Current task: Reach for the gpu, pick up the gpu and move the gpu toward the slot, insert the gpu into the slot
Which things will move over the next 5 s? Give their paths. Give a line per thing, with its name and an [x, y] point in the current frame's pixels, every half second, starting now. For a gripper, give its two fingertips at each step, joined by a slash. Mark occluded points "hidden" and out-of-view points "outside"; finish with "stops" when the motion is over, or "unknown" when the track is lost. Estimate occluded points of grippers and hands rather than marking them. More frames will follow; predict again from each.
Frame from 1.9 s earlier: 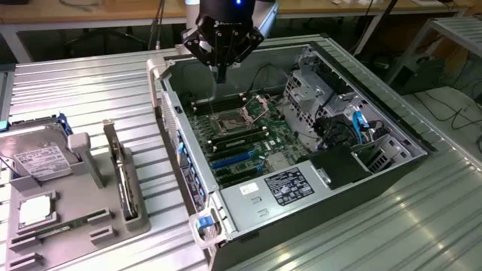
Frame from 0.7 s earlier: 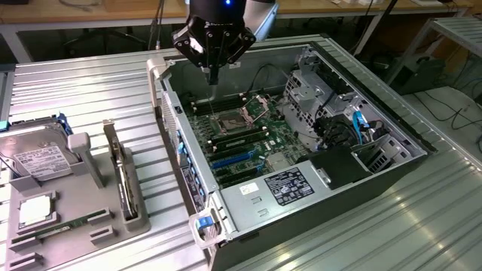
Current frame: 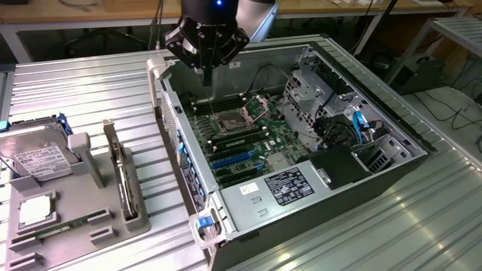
gripper: [206, 82]/[206, 82] [204, 83]/[203, 83] [201, 84]/[200, 84] [198, 85]/[198, 85] [195, 85]/[195, 85] [191, 86]/[190, 86] [187, 87]/[187, 87] [183, 88]/[183, 88] [180, 89]/[179, 89] [176, 90]/[175, 90] [172, 91]/[171, 91]

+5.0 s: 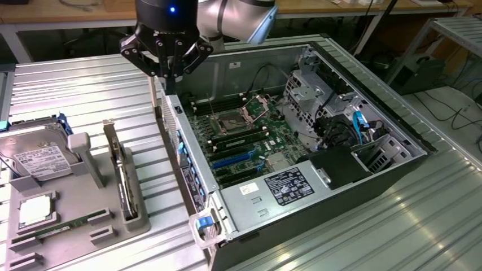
gripper: [172, 91]/[171, 91] [167, 92]/[167, 92] [164, 93]/[164, 93] [159, 94]/[159, 94] [156, 95]/[155, 95] [152, 96]/[151, 96] [148, 97]/[147, 97] [144, 98]/[144, 98] [139, 99]/[138, 99] [135, 100]/[134, 100] [130, 101]/[130, 101]

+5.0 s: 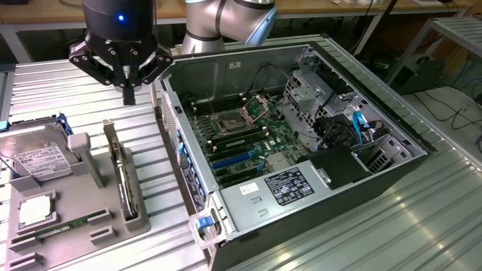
gripper: [130, 101]/[130, 101] [126, 102]/[125, 102] [119, 106]/[118, 106] [116, 109]/[116, 109] [118, 111]/[118, 111] [116, 114]/[115, 114] [115, 117]/[114, 117] [113, 119]/[113, 119] [108, 122]/[108, 122] stops

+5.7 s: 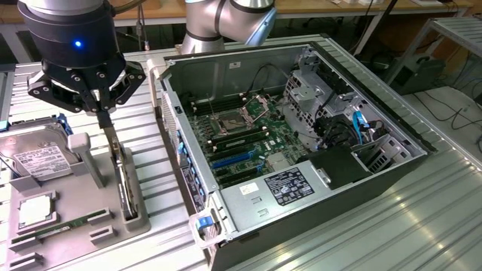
gripper: [106, 123]/[106, 123] [114, 122]/[98, 125] [122, 119]/[89, 126] [126, 118]/[84, 127] [126, 121]/[85, 132] [128, 124]/[87, 135] [130, 127]/[90, 139] [132, 133]/[92, 145] [133, 136]/[93, 147] [134, 139]/[94, 150] [134, 141]/[95, 152]

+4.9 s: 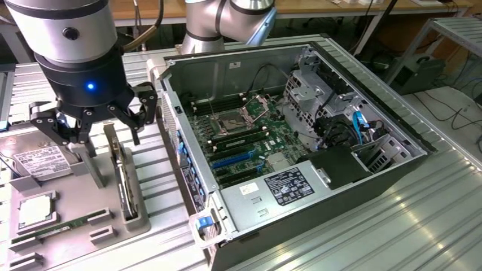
gripper: [134, 141]/[95, 152] [135, 143]/[96, 154] [135, 145]/[97, 156] [134, 147]/[96, 158] [133, 149]/[96, 160] [134, 151]/[97, 162] [135, 154]/[98, 165] [135, 157]/[99, 168] [137, 158]/[101, 169] [139, 160]/[103, 171] [140, 162]/[105, 173]

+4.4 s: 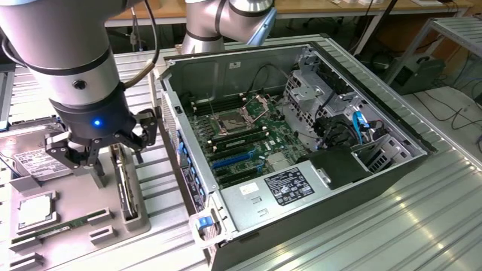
gripper: [138, 159]/[103, 171] [140, 161]/[105, 173] [141, 163]/[107, 175] [142, 166]/[109, 178] [141, 167]/[108, 179] [141, 169]/[107, 181] [139, 171]/[106, 182] [140, 174]/[107, 185] [140, 176]/[108, 186] stops

